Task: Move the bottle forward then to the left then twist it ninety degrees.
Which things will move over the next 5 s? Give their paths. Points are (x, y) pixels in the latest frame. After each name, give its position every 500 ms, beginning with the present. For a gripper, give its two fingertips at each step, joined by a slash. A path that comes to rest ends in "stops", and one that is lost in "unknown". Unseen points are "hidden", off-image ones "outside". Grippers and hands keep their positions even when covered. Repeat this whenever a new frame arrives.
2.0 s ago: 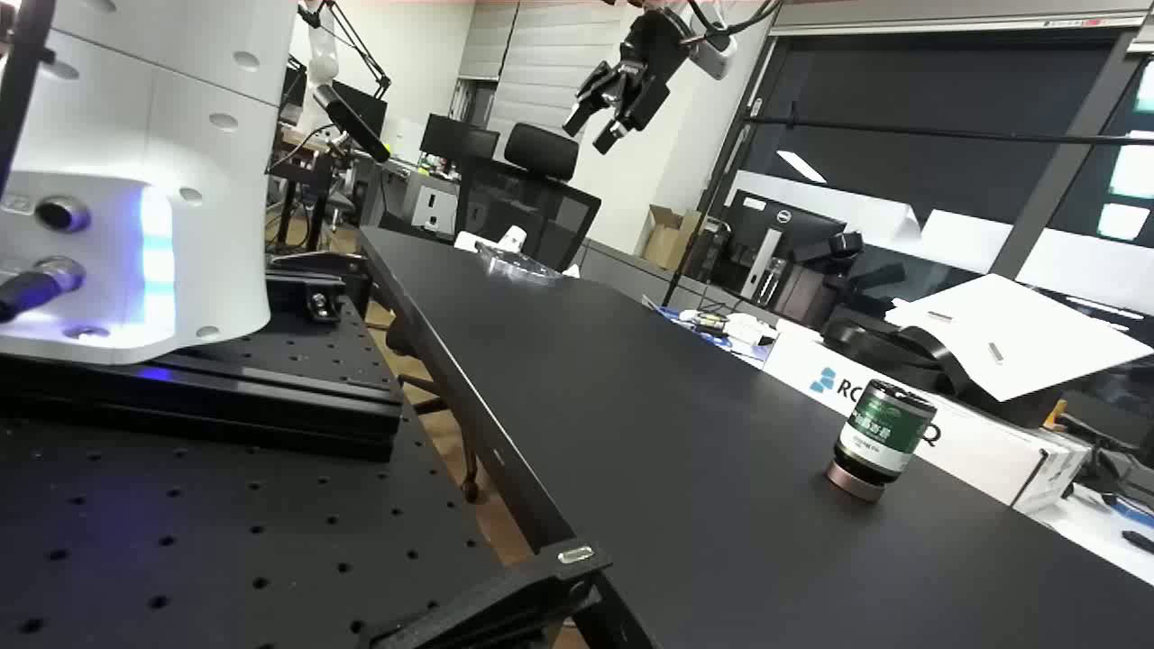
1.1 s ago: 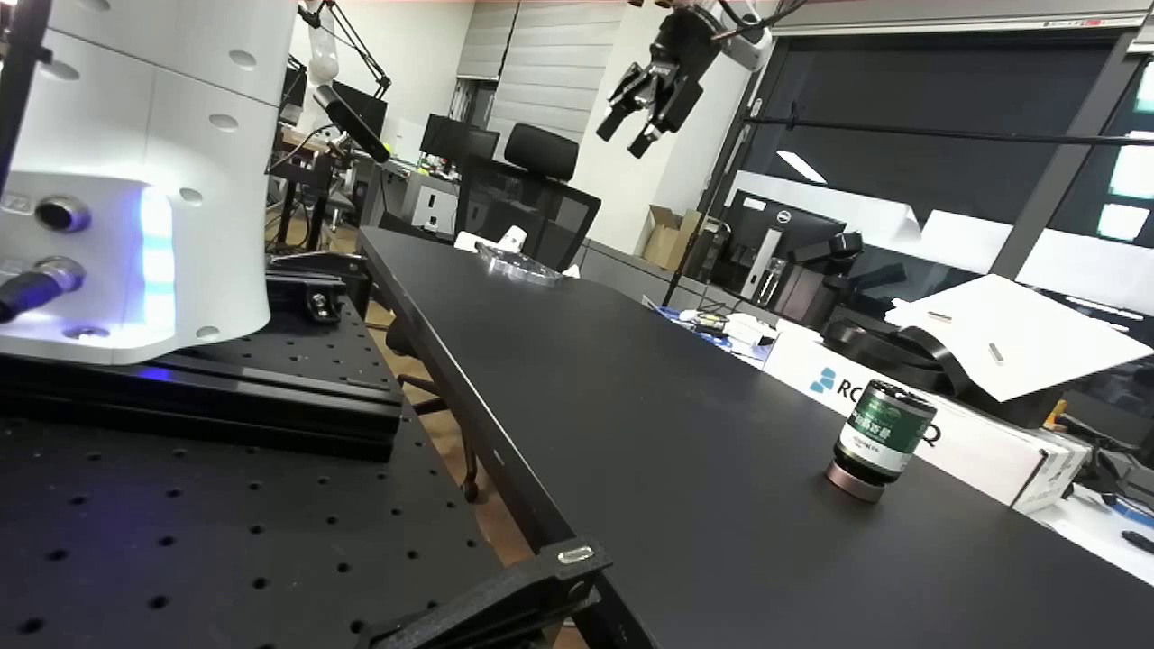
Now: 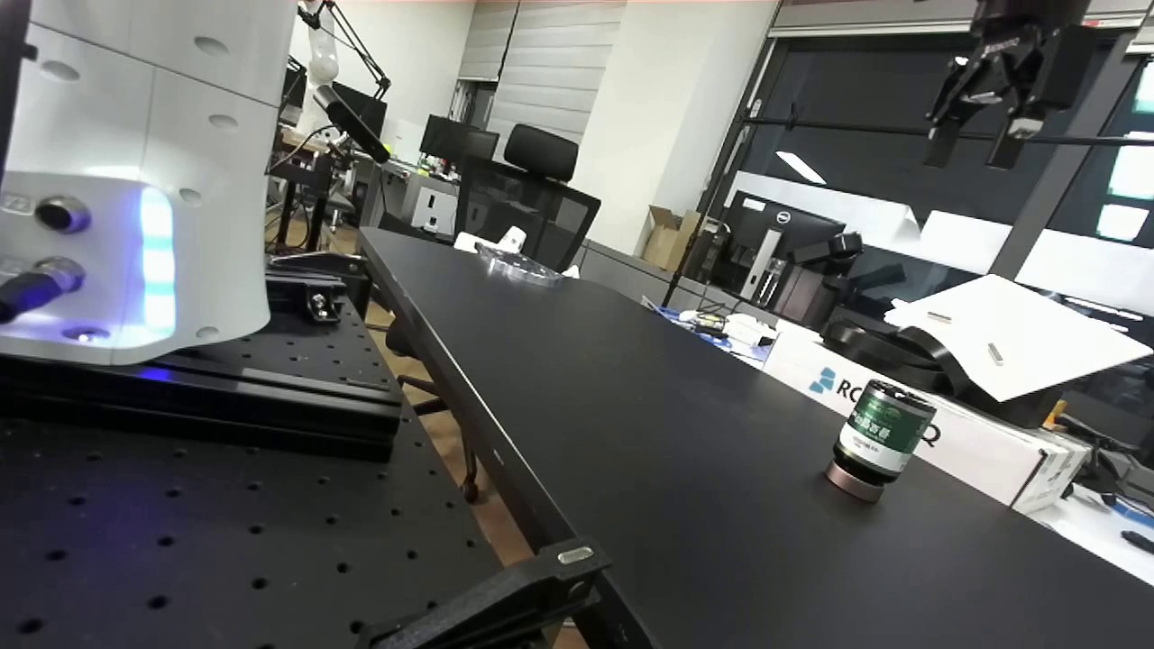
green bottle with copper cap: (880, 440) (880, 440) (880, 440) (880, 440) (880, 440) (882, 444) (877, 442) (812, 389) (748, 336) (684, 302) (619, 304)
gripper: (999, 167)/(938, 166) (1057, 240)/(988, 236) (1055, 243)/(990, 239) (965, 348)/(935, 336) (909, 405)/(895, 392) (913, 423)/(900, 409) (917, 427)/(907, 416) (909, 387)/(898, 380) (824, 313)/(813, 309) (700, 271)/(690, 269) (631, 278)/(626, 273)

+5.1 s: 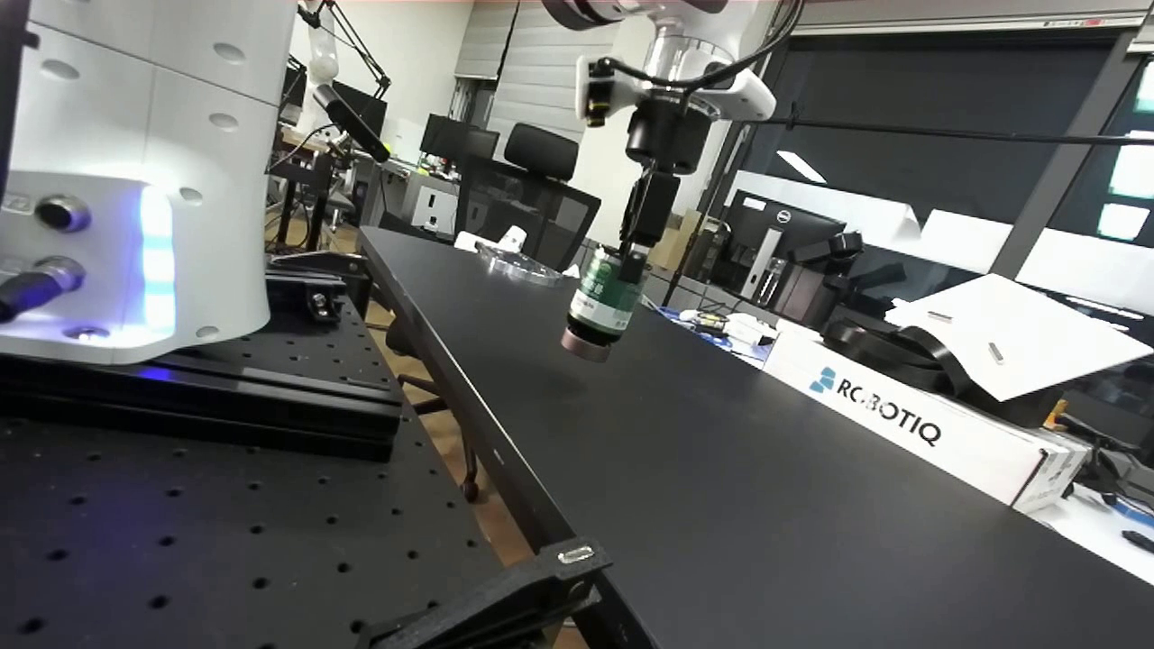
green bottle with copper cap: (602, 305) (600, 325) (599, 341) (599, 343) (598, 343) (600, 330) (609, 292) (588, 291) (568, 289) (557, 289) (556, 290)
gripper: (631, 282)/(625, 276) (633, 308)/(622, 300) (631, 317)/(617, 307) (615, 311)/(603, 304) (611, 316)/(605, 310) (610, 301)/(607, 295) (618, 264)/(610, 258) (593, 249)/(582, 243) (573, 257)/(558, 252) (573, 268)/(556, 263) (582, 254)/(560, 248)

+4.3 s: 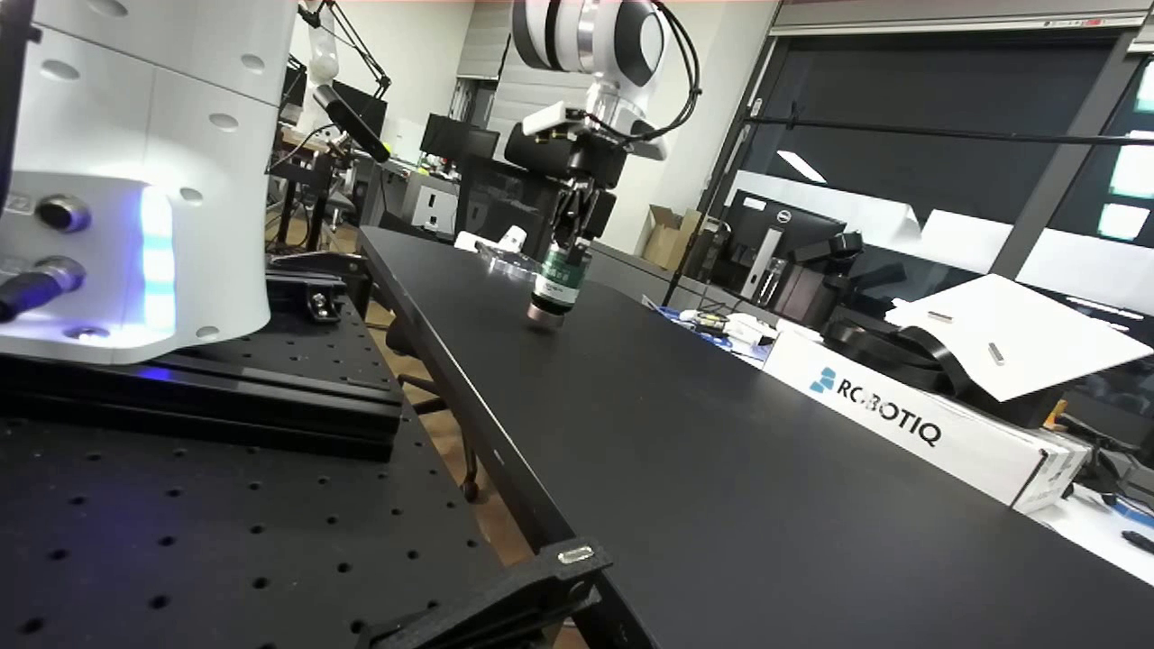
green bottle with copper cap: (557, 288) (557, 290) (556, 291) (555, 292) (555, 292) (555, 292) (554, 292) (553, 292) (565, 286) (585, 268) (593, 249)
gripper: (573, 264)/(557, 259) (575, 267)/(553, 260) (601, 219)/(577, 214) (635, 159)/(609, 158) (621, 194)/(598, 191) (598, 233)/(589, 227) (577, 257)/(579, 254) (562, 269)/(568, 265) (564, 276)/(566, 271) (607, 258)/(590, 248) (619, 241)/(586, 226)

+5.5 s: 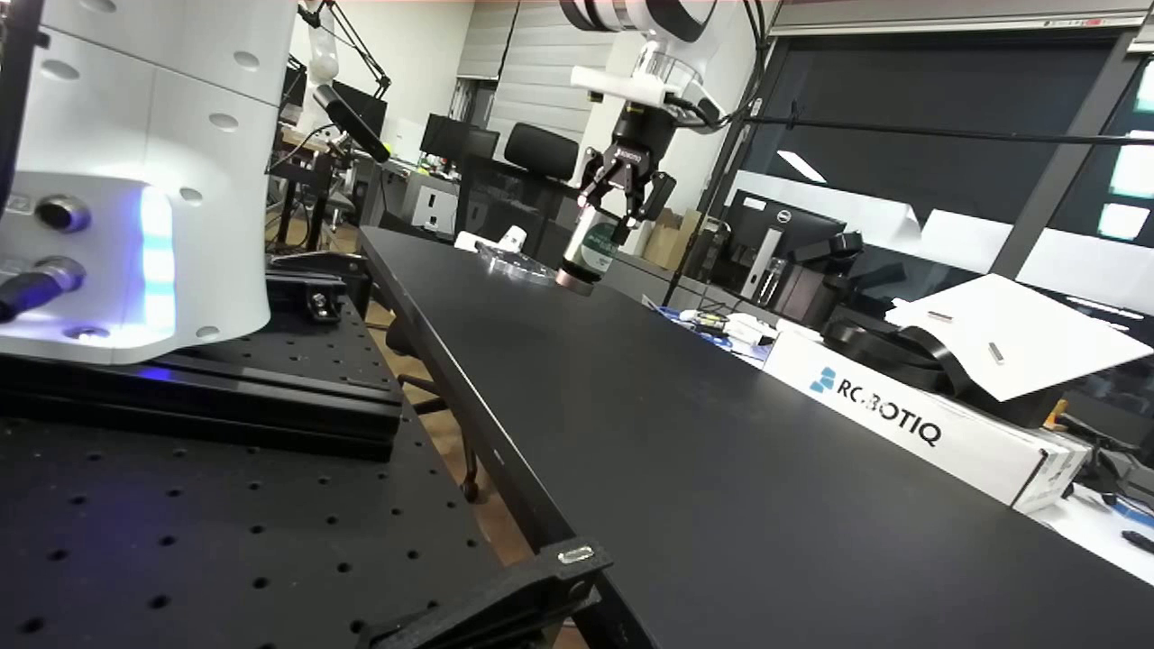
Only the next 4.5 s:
green bottle with copper cap: (590, 251) (586, 252) (585, 255) (584, 258) (586, 261) (598, 266) (598, 271) (591, 289) (584, 299) (582, 301)
gripper: (618, 243)/(585, 228) (617, 245)/(581, 228) (618, 249)/(576, 231) (616, 251)/(573, 233) (616, 253)/(573, 237) (626, 255)/(585, 246) (624, 259)/(583, 252) (617, 277)/(576, 269) (617, 287)/(570, 276) (628, 251)/(571, 235)

